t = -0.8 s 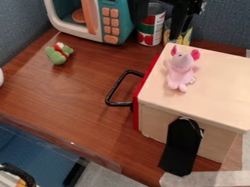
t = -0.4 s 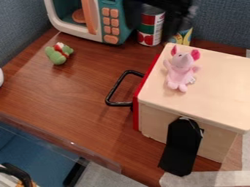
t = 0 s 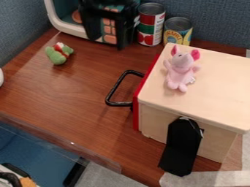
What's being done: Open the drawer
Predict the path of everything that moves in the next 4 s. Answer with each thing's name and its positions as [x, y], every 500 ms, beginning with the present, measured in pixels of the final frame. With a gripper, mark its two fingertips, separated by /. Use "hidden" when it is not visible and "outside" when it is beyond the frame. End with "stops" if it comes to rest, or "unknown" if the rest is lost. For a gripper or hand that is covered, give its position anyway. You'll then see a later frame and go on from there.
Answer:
wooden drawer with red front: [185, 98] [185, 98] [185, 98] [163, 92] [141, 87] [132, 84] stops
black robot gripper: [93, 40]/[120, 49] [95, 66]/[121, 74] [96, 92]/[121, 98] [83, 88]/[101, 93] [71, 84]/[81, 87] [63, 78]/[72, 81] [52, 62]/[75, 67] [42, 51]/[67, 57] [42, 51]/[67, 57]

